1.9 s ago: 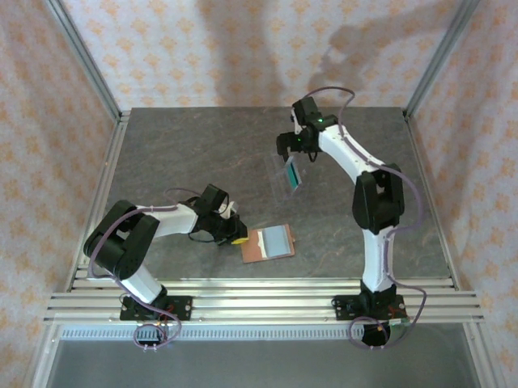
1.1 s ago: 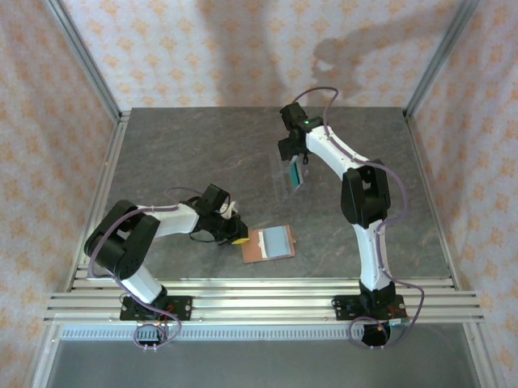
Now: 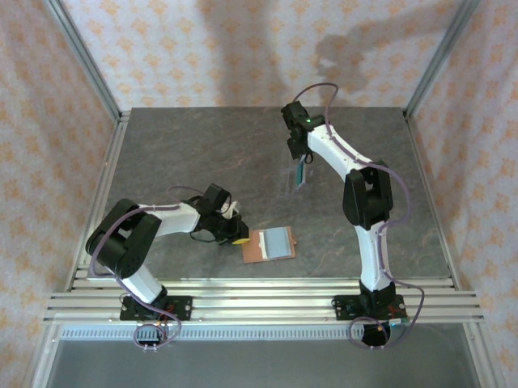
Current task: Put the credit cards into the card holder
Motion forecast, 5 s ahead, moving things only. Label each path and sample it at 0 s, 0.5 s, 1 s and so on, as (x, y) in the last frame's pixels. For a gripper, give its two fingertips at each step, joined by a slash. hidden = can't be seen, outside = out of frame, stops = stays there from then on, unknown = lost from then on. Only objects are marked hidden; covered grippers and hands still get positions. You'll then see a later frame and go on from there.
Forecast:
clear acrylic card stand: (295, 167) (298, 167) (300, 167) (304, 168) (308, 168) stops
teal credit card: (299, 173) (301, 172) (303, 174) (309, 175) (315, 175) (316, 175) stops
robot's left gripper: (247, 240)/(250, 239) (249, 240)/(251, 239) (249, 240)/(251, 239) (251, 240)/(253, 239) (251, 240)/(253, 239) (252, 241)/(254, 240) (253, 241)/(256, 240) (253, 241)/(256, 240) (254, 240)/(256, 240) (255, 240)/(257, 239) (256, 236)/(262, 232)
robot's right gripper: (301, 151)/(321, 143) (305, 150)/(321, 144) (309, 151)/(318, 147) (312, 149)/(314, 148) (310, 149)/(310, 149) (313, 149)/(314, 148) (315, 147)/(315, 147) (310, 147)/(310, 147) (319, 142)/(319, 142) (319, 150)/(319, 150) (312, 178)/(312, 178)

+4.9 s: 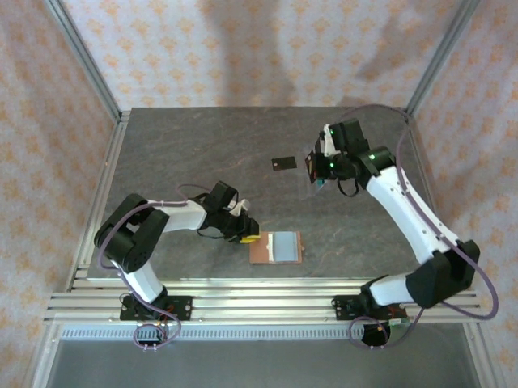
black credit card: (310, 166) (302, 182) (296, 193) (293, 185) (288, 186) (286, 190) (272, 218) (263, 239) (264, 244) stops
robot's left gripper: (256, 239)/(261, 236) (264, 205)/(269, 201) (278, 184)/(277, 176) (282, 188)/(281, 180) (282, 188)/(282, 183) (282, 188)/(282, 188) (268, 215)/(269, 215) (259, 239)/(260, 239) (260, 243)/(260, 242) (265, 241)/(265, 241) (265, 242)/(265, 242)
robot's right gripper: (314, 168)/(314, 168) (309, 194)/(309, 194) (300, 194)/(300, 194) (297, 187)/(297, 187) (291, 188)/(291, 188) (288, 189)/(290, 192) (292, 213)/(304, 218) (296, 241)/(311, 242) (305, 246)/(311, 246) stops

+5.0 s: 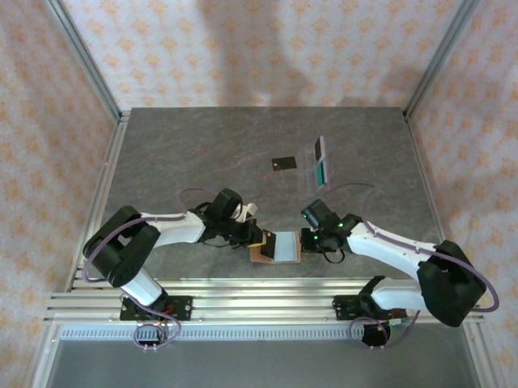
black credit card: (268, 244) (271, 243) (272, 243) (272, 244) (273, 245) (275, 245) (277, 246) (276, 246) (273, 246) (280, 247) (279, 247)
robot's left gripper: (265, 242)/(265, 242) (267, 242)/(267, 242) (268, 241)/(268, 241) (268, 243)/(268, 242) (270, 245)/(270, 245) (271, 243)/(271, 243) (273, 246)/(275, 244) (269, 244)/(280, 239) (266, 246)/(279, 243) (275, 245)/(288, 243) (267, 247)/(280, 246)

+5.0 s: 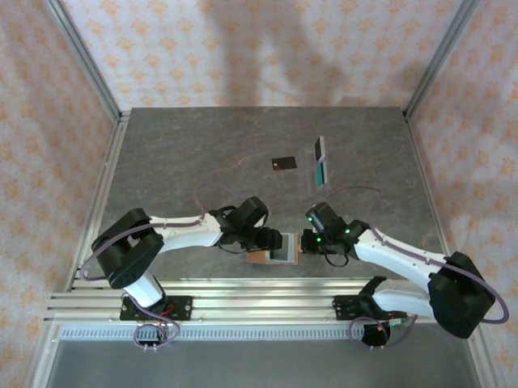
black credit card: (279, 247) (279, 247) (279, 247) (279, 247) (281, 247) (287, 249) (288, 249) stops
robot's left gripper: (267, 247)/(280, 246) (260, 240)/(271, 239) (245, 248)/(250, 247) (245, 251)/(249, 251) (245, 251)/(249, 251) (245, 251)/(249, 251) (256, 239)/(259, 239) (262, 245)/(265, 245) stops
robot's right gripper: (304, 244)/(307, 245) (292, 239)/(320, 241) (276, 242)/(304, 239) (271, 243)/(299, 239) (274, 244)/(302, 240) (282, 246)/(306, 242) (283, 246)/(303, 243) (278, 244)/(305, 240) (280, 249)/(308, 244) (284, 248)/(310, 244) (285, 248)/(311, 244)

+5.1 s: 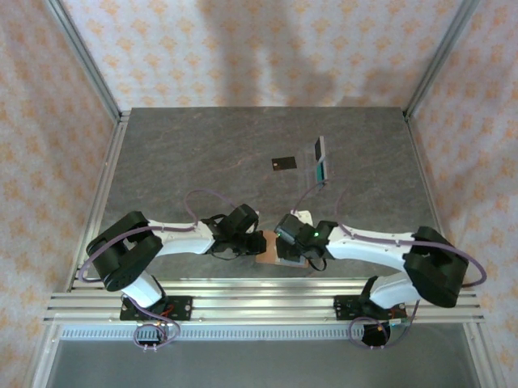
black credit card: (291, 249) (292, 248) (293, 247) (294, 247) (294, 247) (294, 247) (294, 247) (294, 246) (292, 245) (285, 244) (278, 244)
robot's right gripper: (285, 247)/(312, 243) (277, 245)/(301, 246) (286, 248)/(308, 254) (284, 250)/(304, 256) (284, 249)/(303, 255) (287, 250)/(307, 255) (286, 251)/(304, 255) (287, 250)/(304, 254) (284, 248)/(299, 251) (275, 247)/(289, 249) (276, 248)/(287, 249)

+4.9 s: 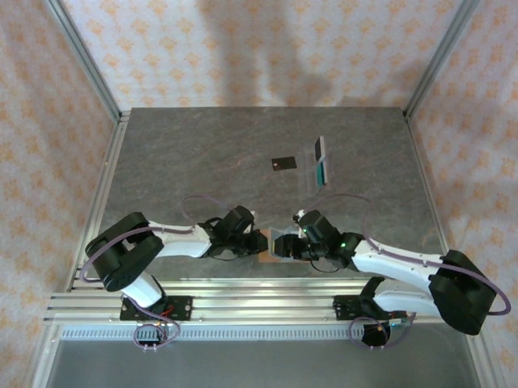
clear acrylic card stand: (312, 168) (312, 168) (312, 168) (312, 168) (312, 168) (312, 168) (314, 168) (318, 168) (321, 167) stops
black credit card: (279, 244) (275, 244) (270, 243) stops
robot's left gripper: (264, 248)/(267, 247) (250, 243)/(257, 241) (246, 231)/(253, 230) (257, 239)/(262, 238) (249, 243)/(257, 242) (237, 227)/(254, 224) (231, 228)/(250, 225) (230, 229)/(250, 226) stops
robot's right gripper: (275, 248)/(287, 249) (280, 245)/(293, 246) (283, 228)/(300, 229) (292, 182)/(318, 185) (315, 158)/(344, 158) (319, 149)/(346, 145) (320, 150)/(347, 145) (326, 151)/(351, 144) (330, 151)/(351, 145) (333, 150)/(351, 144) (337, 147)/(347, 144)

